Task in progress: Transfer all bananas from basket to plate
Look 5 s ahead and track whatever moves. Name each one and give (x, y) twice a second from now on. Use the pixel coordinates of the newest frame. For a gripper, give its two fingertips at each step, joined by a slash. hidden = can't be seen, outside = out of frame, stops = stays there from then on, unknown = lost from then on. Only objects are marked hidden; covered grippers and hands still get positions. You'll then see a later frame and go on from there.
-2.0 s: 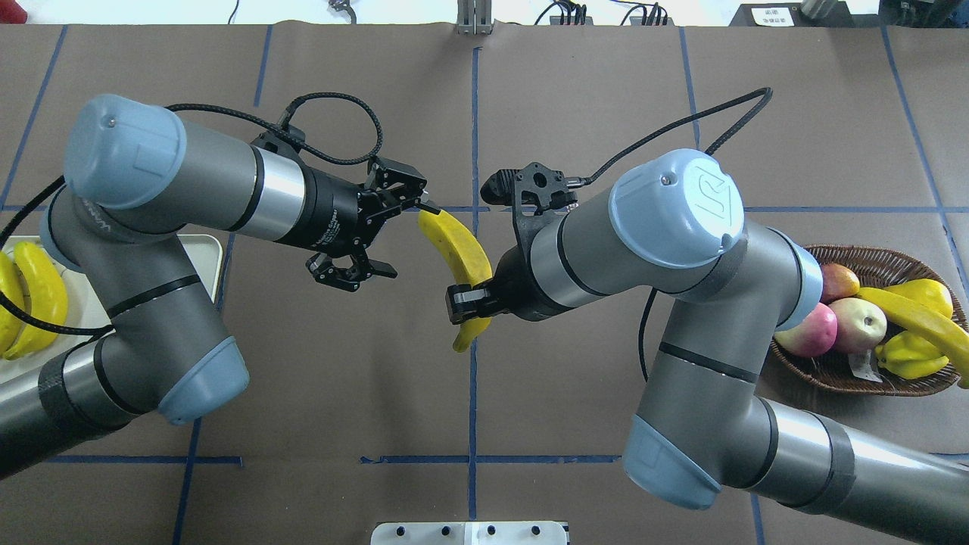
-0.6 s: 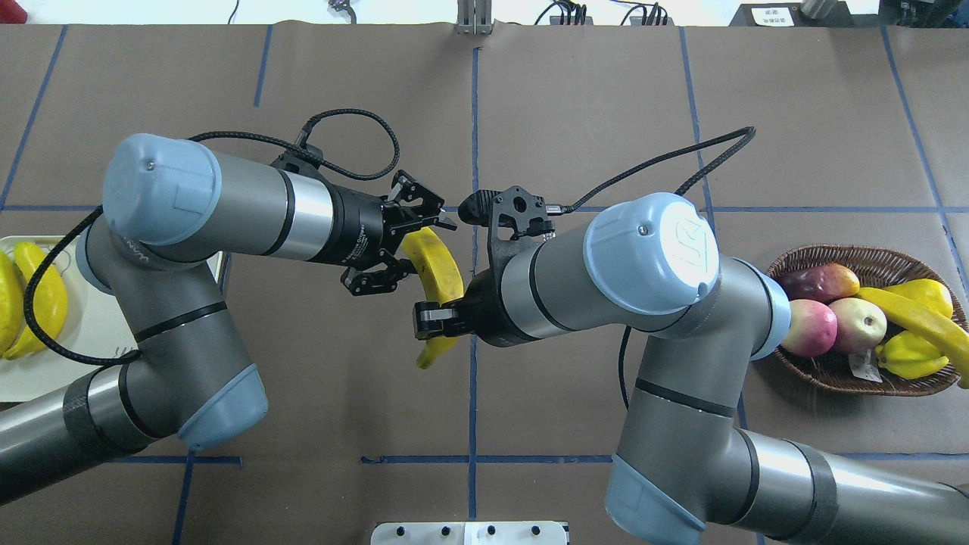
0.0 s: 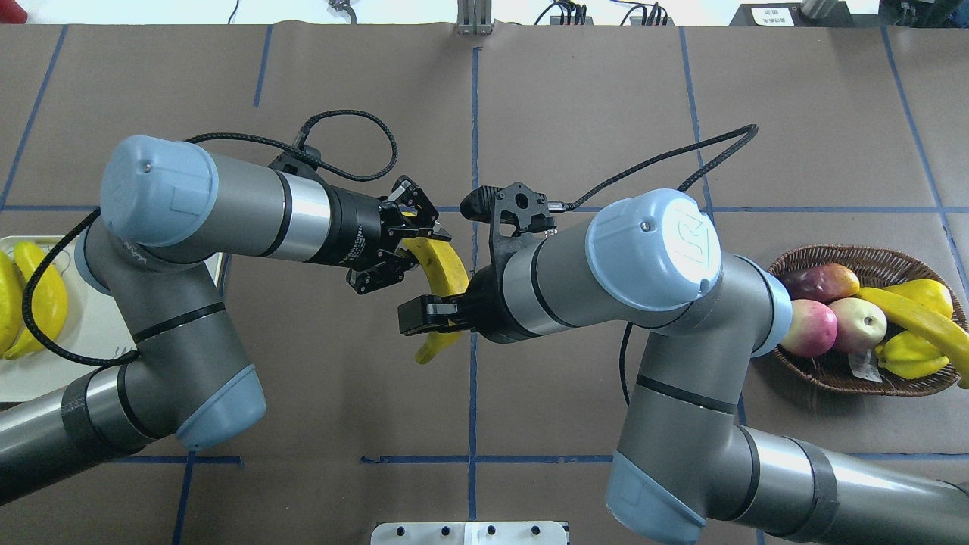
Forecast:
yellow banana: (442, 291) (413, 295) (314, 297) (208, 297) (125, 298) (86, 300) stops
robot's left gripper: (433, 259)/(445, 239) (410, 262)/(422, 243) (311, 269)/(323, 252) (175, 271)/(189, 257) (101, 269)/(116, 256) (61, 264)/(80, 250) (52, 269)/(101, 233) (87, 264)/(136, 227) stops
robot's right gripper: (410, 327)/(465, 324) (449, 308)/(514, 310) (553, 275)/(616, 278) (632, 274)/(694, 268) (640, 280)/(701, 272) (638, 280)/(700, 272) (656, 278)/(718, 270) (773, 303)/(831, 282) (916, 328)/(961, 289) (935, 339)/outside (933, 351)/outside

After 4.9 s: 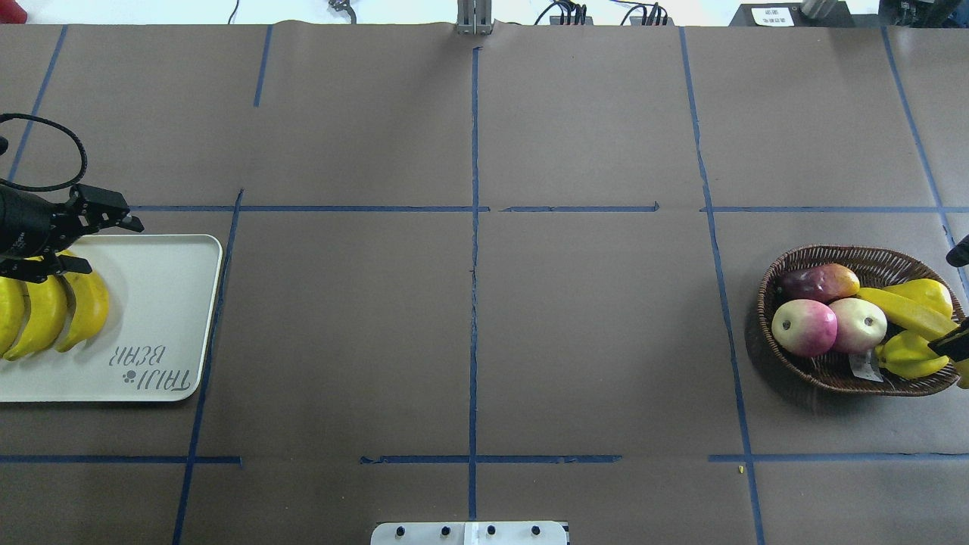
yellow banana: (928, 324) (928, 324) (927, 317) (927, 308) (923, 275) (865, 240) (710, 235) (577, 236) (515, 241) (480, 267) (472, 284)
robot's left gripper: (90, 265)/(138, 227) (90, 265)/(139, 228) (91, 266)/(139, 228) (91, 266)/(140, 228) (102, 267)/(151, 231) (143, 265)/(191, 231) (236, 266)/(282, 230) (308, 257)/(349, 209) (380, 255)/(418, 197) (418, 257)/(452, 198) (434, 268)/(466, 210)
robot's right gripper: (934, 348)/outside (932, 365)/(967, 328) (941, 358)/(956, 342) (946, 351)/(961, 336) (943, 321)/(957, 307) (871, 282)/(885, 270) (707, 272)/(723, 263) (567, 270)/(587, 265) (504, 275)/(526, 272) (470, 304)/(494, 300) (460, 321)/(483, 316)

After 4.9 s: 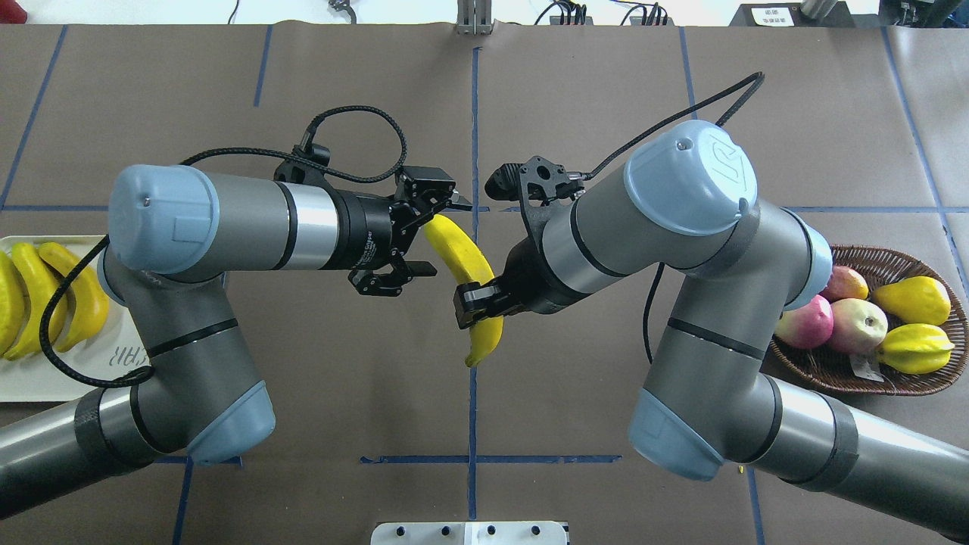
yellow banana: (472, 283) (472, 287) (470, 289) (468, 290) (425, 289) (304, 284) (184, 279) (113, 285) (101, 292) (114, 296) (118, 297)
robot's left gripper: (433, 266)/(465, 207) (440, 275)/(471, 219) (457, 263)/(474, 224) (462, 253)/(470, 232) (427, 259)/(436, 240) (332, 261)/(342, 244) (189, 251)/(203, 238) (99, 251)/(116, 240) (92, 260)/(109, 249) (92, 269)/(126, 249) (48, 271)/(105, 246)
robot's right gripper: (461, 320)/(484, 316) (457, 322)/(481, 317) (457, 321)/(481, 317) (441, 320)/(498, 313) (492, 310)/(554, 304) (588, 285)/(647, 281) (688, 275)/(745, 256) (818, 281)/(865, 247) (849, 287)/(893, 251) (850, 287)/(894, 251) (861, 280)/(906, 244)

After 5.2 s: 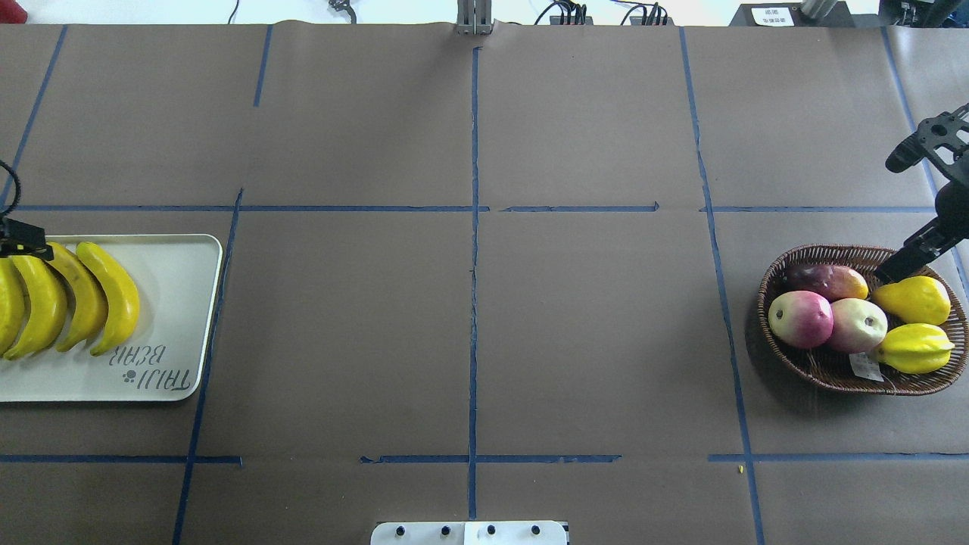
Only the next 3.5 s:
robot's left gripper: outside/(53, 253) outside outside outside stops
robot's right gripper: (880, 277)/(924, 241) (956, 267)/outside outside outside stops

